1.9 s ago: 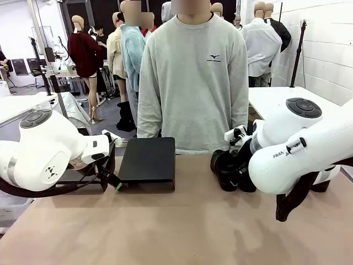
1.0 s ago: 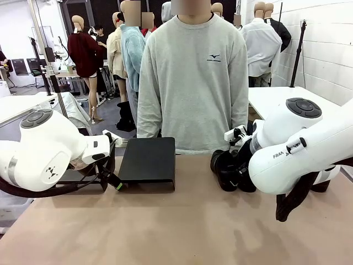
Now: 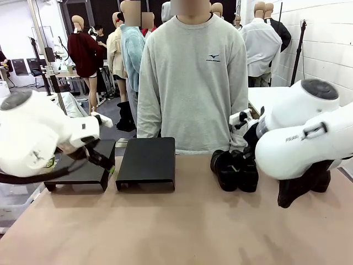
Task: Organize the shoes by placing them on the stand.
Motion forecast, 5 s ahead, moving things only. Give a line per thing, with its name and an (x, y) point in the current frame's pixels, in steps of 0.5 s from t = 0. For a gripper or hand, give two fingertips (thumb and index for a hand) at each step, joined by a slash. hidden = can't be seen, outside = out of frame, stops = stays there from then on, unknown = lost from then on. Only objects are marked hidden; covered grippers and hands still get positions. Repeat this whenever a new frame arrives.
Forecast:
black leather shoe: (224, 170) (224, 170) (224, 170) (224, 170) (220, 167) (208, 139) (194, 110) (190, 106) (190, 107) (189, 105) (190, 104)
hand on the right: outside outside outside (223, 146)/(224, 151) (213, 142)/(220, 150) (207, 120)/(210, 130) (202, 98)/(198, 111) (199, 97)/(194, 111) (199, 97)/(194, 111) (199, 96)/(195, 109) (200, 94)/(197, 107)
robot's left gripper: (110, 169)/(93, 159) (76, 158)/(62, 153) (59, 155)/(48, 152) stops
robot's right gripper: (254, 155)/(235, 167) (277, 136)/(257, 139) (308, 132)/(287, 131) (310, 135)/(289, 135) (310, 135)/(290, 135) (310, 135)/(290, 135) (310, 135)/(290, 135) (310, 135)/(290, 135) (313, 136)/(292, 135) (319, 126)/(296, 125) (305, 140)/(283, 140)

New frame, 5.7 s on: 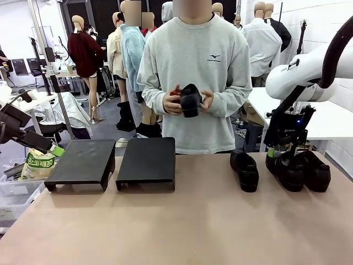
black leather shoe: (190, 101) (196, 102) (192, 108) (196, 109) (196, 106) (195, 106) (195, 108) (195, 104) (196, 98) (194, 93) hidden
black leather shoe: (286, 170) (286, 170) (286, 170) (286, 170) (286, 170) (286, 170) (286, 169) (283, 163) (279, 158) (267, 164) (242, 177)
reddish-brown shoe brush: (176, 97) (181, 92) (186, 82) (191, 89) (190, 85) (189, 85) (188, 87) (190, 86) (187, 86) (180, 81) hidden
hand on the left: (178, 84)/(180, 98) (179, 80)/(188, 93) (186, 66)/(197, 75) (193, 79)/(203, 84) (191, 75)/(201, 78) (190, 75)/(199, 78) (189, 76)/(197, 80) (191, 76)/(201, 79) (188, 76)/(193, 79) (178, 68)/(179, 72) outside
hand on the right: (201, 92)/(199, 105) (205, 101)/(200, 110) (202, 107)/(183, 111) (207, 104)/(184, 109) (206, 101)/(184, 106) (206, 100)/(183, 106) (205, 101)/(182, 107) (205, 101)/(183, 108) (206, 99)/(185, 105) (203, 97)/(183, 99) outside
robot's right gripper: (292, 155)/(271, 156) (291, 162)/(270, 162) (288, 163)/(266, 163) (288, 163)/(267, 164) (286, 169)/(267, 169) (281, 171)/(273, 172) (281, 172)/(280, 172) (275, 159)/(274, 159) (266, 161)/(265, 161) (267, 163)/(266, 163) (244, 171)/(243, 171)

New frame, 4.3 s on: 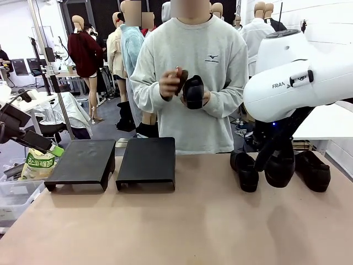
black leather shoe: (194, 93) hidden hidden hidden hidden (194, 93) (192, 95) (189, 98) (186, 96) stops
black leather shoe: (277, 158) (252, 172) (227, 185) (211, 198) (207, 210) (203, 223) (201, 227) stops
reddish-brown shoe brush: (180, 81) hidden hidden hidden hidden (186, 81) (183, 79) (179, 77) (197, 81) (189, 92) (196, 81)
hand on the left: (178, 68)/(179, 72) outside outside outside outside (187, 72)/(194, 76) (182, 72)/(188, 75) (174, 71)/(180, 72) (192, 73)/(202, 77) (180, 79)/(193, 90) (190, 73)/(201, 80)
hand on the right: (203, 97)/(183, 99) outside outside outside outside outside outside outside outside (197, 97)/(189, 104) (196, 95)/(192, 103)
robot's left gripper: (60, 155)/(48, 151) (60, 155)/(48, 151) (61, 155)/(48, 151) (60, 155)/(48, 151) (60, 155)/(48, 151) (60, 155)/(48, 151) (60, 155)/(48, 151) (60, 155)/(48, 151) (60, 155)/(48, 151) (61, 154)/(49, 151) (99, 170)/(78, 167)
robot's right gripper: (265, 160)/(264, 160) (260, 164)/(259, 164) (217, 189)/(216, 189) (198, 202)/(197, 202) (191, 221)/(190, 221) (195, 226)/(191, 226) (198, 223)/(178, 224) (202, 219)/(172, 221) (203, 214)/(172, 217) (233, 176)/(200, 184) (315, 184)/(278, 186)

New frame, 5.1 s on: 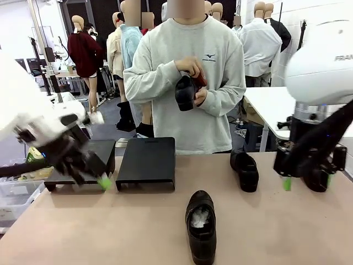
black leather shoe: (186, 93) (184, 94) (183, 91) (183, 87) (184, 84) (184, 85) (184, 86) (185, 86) (186, 84) (187, 85) (190, 82)
black leather shoe: (201, 227) (201, 227) (201, 227) (201, 227) (201, 227) (201, 227) (201, 227) (201, 227) (201, 228) (185, 216) (144, 187)
reddish-brown shoe brush: (199, 78) (186, 86) (185, 86) (183, 86) (177, 83) (172, 68) (172, 59) (174, 55) (172, 72) (171, 79) (188, 101)
hand on the left: (193, 71)/(204, 77) (180, 73)/(192, 84) (179, 74)/(190, 82) (178, 75)/(187, 79) (169, 74)/(177, 75) (163, 62)/(170, 61) (163, 58)/(169, 52) (164, 61)/(171, 47) (163, 73)/(168, 67) (167, 86)/(169, 78) (184, 102)/(193, 107)
hand on the right: (196, 94)/(193, 103) (194, 95)/(191, 103) (193, 93)/(188, 101) (192, 92)/(186, 99) (191, 90)/(183, 98) (192, 90)/(185, 98) (193, 91)/(186, 98) (194, 91)/(187, 99) (194, 90)/(183, 98) (195, 90)/(188, 98) (196, 88)/(191, 97)
robot's left gripper: (107, 189)/(84, 186) (124, 212)/(100, 213) (147, 209)/(118, 210) (181, 210)/(150, 219) (195, 211)/(165, 220) (198, 225)/(168, 231) (201, 238)/(172, 239) (197, 238)/(183, 239) (189, 239)/(188, 239) (185, 236)/(183, 236) (129, 197)/(128, 197)
robot's right gripper: (324, 187)/(288, 189) (332, 193)/(297, 192) stops

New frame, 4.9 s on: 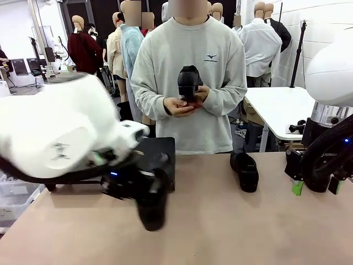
black leather shoe: (190, 83) (190, 81) (189, 78) (188, 82) (191, 99) (192, 96) (195, 97) (194, 98) (198, 106) (196, 104) (199, 104)
black leather shoe: (154, 191) (102, 171) (69, 161) (65, 156) (57, 140) (61, 143) (66, 148) (67, 154) stops
reddish-brown shoe brush: (189, 102) (185, 99) (176, 92) (174, 83) (191, 78) (188, 74) (190, 75) (194, 77) (194, 82) (188, 80) (174, 82)
hand on the left: (186, 103)/(195, 108) (176, 99)/(186, 106) (166, 92)/(174, 99) (167, 84)/(173, 86) (184, 82)/(195, 72) (180, 79)/(191, 69) (184, 79)/(195, 70) (188, 83)/(200, 72) (188, 87)/(200, 76) (182, 88)/(194, 73) (169, 81)/(174, 81)
hand on the right: (196, 88)/(191, 97) (197, 88)/(189, 97) (196, 87)/(184, 95) (197, 89)/(183, 95) (201, 96)/(196, 104) (202, 96)/(196, 104) (205, 96)/(193, 103) (205, 97)/(190, 105) (211, 96)/(187, 105) (207, 97)/(186, 105) (207, 91)/(187, 105)
robot's left gripper: (143, 204)/(142, 205) (86, 174)/(85, 174) (52, 171)/(51, 172) (53, 174)/(52, 175) (43, 148)/(42, 148) (48, 152)/(47, 152) (53, 155)/(52, 155) (55, 160)/(54, 160) stops

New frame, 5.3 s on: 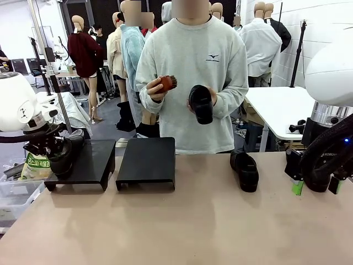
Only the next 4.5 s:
black leather shoe: (201, 104) (201, 103) (203, 103) (202, 109) (201, 129) (204, 155) (206, 167) (205, 169) stops
reddish-brown shoe brush: (166, 84) (168, 87) (171, 86) (167, 85) (159, 85) (159, 87) (161, 87) (163, 87) (165, 88) (167, 89)
hand on the left: (161, 77)/(163, 86) (164, 80)/(165, 88) (167, 80)/(168, 88) (161, 81)/(163, 87) (150, 84)/(153, 89) (149, 86)/(153, 90) (151, 86)/(155, 91) (152, 86)/(157, 91) (154, 87)/(160, 92) (156, 88)/(163, 94)
hand on the right: (207, 87)/(188, 104) (207, 86)/(188, 104) (209, 86)/(190, 104) (207, 91)/(197, 108) (203, 111)/(208, 127) (204, 137)/(214, 151) (205, 149)/(216, 159) (205, 152)/(215, 159) (208, 147)/(211, 155) (217, 145)/(217, 153)
robot's left gripper: (58, 159)/(51, 160) (58, 152)/(39, 154) (58, 149)/(33, 152) (59, 149)/(34, 152) (59, 149)/(34, 151) (63, 159)/(36, 162) (74, 186)/(47, 188) (93, 185)/(69, 190) stops
robot's right gripper: (332, 193)/(297, 193) (332, 193)/(297, 193) (332, 193)/(297, 193) (332, 193)/(297, 193) (332, 193)/(297, 193) (332, 193)/(297, 193) (332, 193)/(297, 193) (332, 193)/(297, 193) (332, 192)/(297, 192) (333, 148)/(302, 148)

